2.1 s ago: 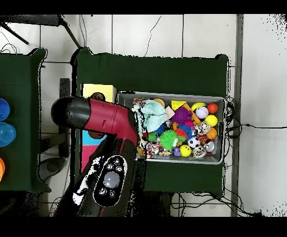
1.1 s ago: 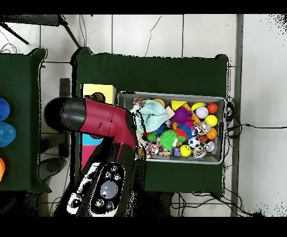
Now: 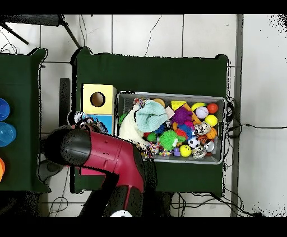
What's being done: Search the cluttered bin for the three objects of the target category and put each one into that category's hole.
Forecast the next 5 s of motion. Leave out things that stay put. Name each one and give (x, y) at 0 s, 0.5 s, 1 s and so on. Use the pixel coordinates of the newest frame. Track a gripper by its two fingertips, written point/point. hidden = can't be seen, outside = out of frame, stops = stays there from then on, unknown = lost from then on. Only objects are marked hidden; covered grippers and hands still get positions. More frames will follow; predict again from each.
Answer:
gripper: (102, 130)/(102, 130) (103, 133)/(103, 133) (94, 139)/(94, 139) (89, 146)/(89, 146) (88, 151)/(88, 151) (82, 155)/(82, 155) (78, 157)/(78, 157) (75, 156)/(75, 156) (69, 151)/(69, 151) (61, 148)/(61, 148) (57, 145)/(57, 145)

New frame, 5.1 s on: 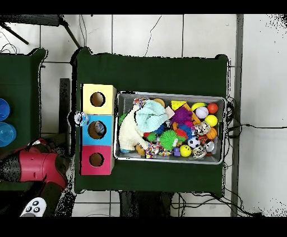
blue and white patterned ball: (81, 118) (81, 118) (81, 118) (81, 118) (81, 118) (80, 118) (74, 117) (66, 110) (54, 102) (42, 104) (47, 104)
gripper: (57, 145)/(57, 145) (59, 141)/(59, 141) (69, 134)/(69, 134) (77, 133)/(77, 133) (76, 136)/(76, 136) (79, 139)/(79, 139) (81, 141)/(81, 141) (78, 149)/(78, 149) (79, 147)/(79, 147) (96, 136)/(96, 136) (132, 128)/(132, 128)

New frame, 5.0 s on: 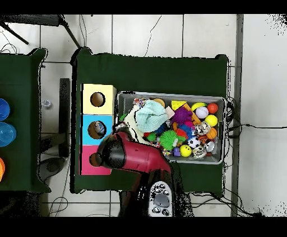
gripper: (132, 128)/(132, 128) (146, 135)/(146, 135) (144, 140)/(144, 140) (142, 141)/(142, 141) (142, 139)/(142, 139) (141, 139)/(141, 139) (142, 136)/(142, 136) (142, 131)/(142, 131) (141, 122)/(141, 122) (143, 107)/(143, 107) (145, 99)/(145, 99)

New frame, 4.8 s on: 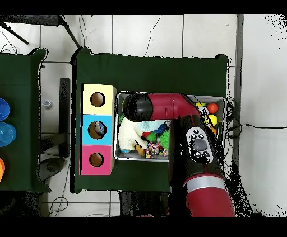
gripper: (145, 100)/(145, 100) (145, 98)/(145, 99) (140, 97)/(146, 103) (135, 98)/(142, 104) (134, 99)/(141, 104) (132, 99)/(139, 105) (130, 100)/(137, 105) (130, 101)/(137, 106) (130, 103)/(136, 108) (131, 102)/(137, 107) (132, 100)/(138, 105)

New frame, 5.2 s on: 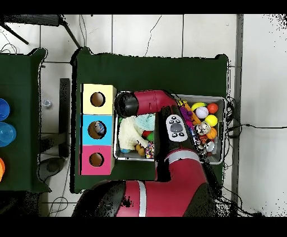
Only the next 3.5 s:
gripper: (132, 99)/(138, 105) (133, 100)/(139, 105) (138, 99)/(144, 104) (144, 100)/(151, 105) stops

